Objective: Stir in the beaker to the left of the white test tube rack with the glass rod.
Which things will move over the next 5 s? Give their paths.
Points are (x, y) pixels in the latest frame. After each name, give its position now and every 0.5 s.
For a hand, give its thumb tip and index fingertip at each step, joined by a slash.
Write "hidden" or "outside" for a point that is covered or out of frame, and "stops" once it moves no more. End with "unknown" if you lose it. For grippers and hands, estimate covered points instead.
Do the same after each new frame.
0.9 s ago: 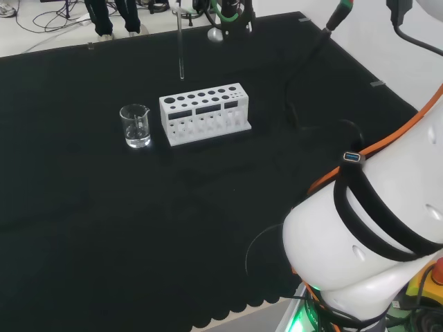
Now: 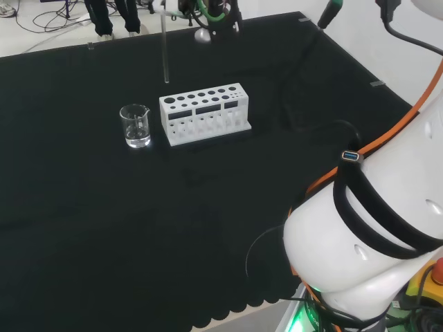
glass rod: (165, 43) (151, 52) (138, 62) (132, 70) (129, 78) (130, 84) (132, 91) (133, 98) (130, 101) (134, 93) (143, 89)
five-fingered robot hand: (159, 10)/(162, 4) (144, 19)/(147, 13) (132, 28)/(135, 21) (125, 33)/(128, 27) (122, 42)/(124, 35) (124, 49)/(126, 42) (126, 57)/(128, 49) (126, 65)/(128, 57) (124, 69)/(126, 61) (129, 60)/(131, 53) (141, 56)/(143, 49)

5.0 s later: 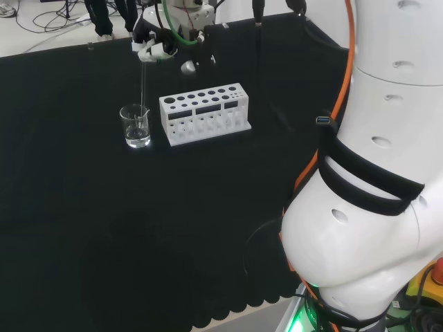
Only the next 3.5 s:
glass rod: (143, 89) (143, 96) (132, 100) (140, 94) (138, 98) (129, 105) (130, 101) (133, 98)
five-fingered robot hand: (141, 56)/(143, 49) (140, 64)/(141, 56) (127, 68)/(129, 61) (136, 61)/(138, 54) (134, 66)/(135, 59) (122, 73)/(124, 66) (123, 69)/(125, 61) (126, 66)/(128, 58)

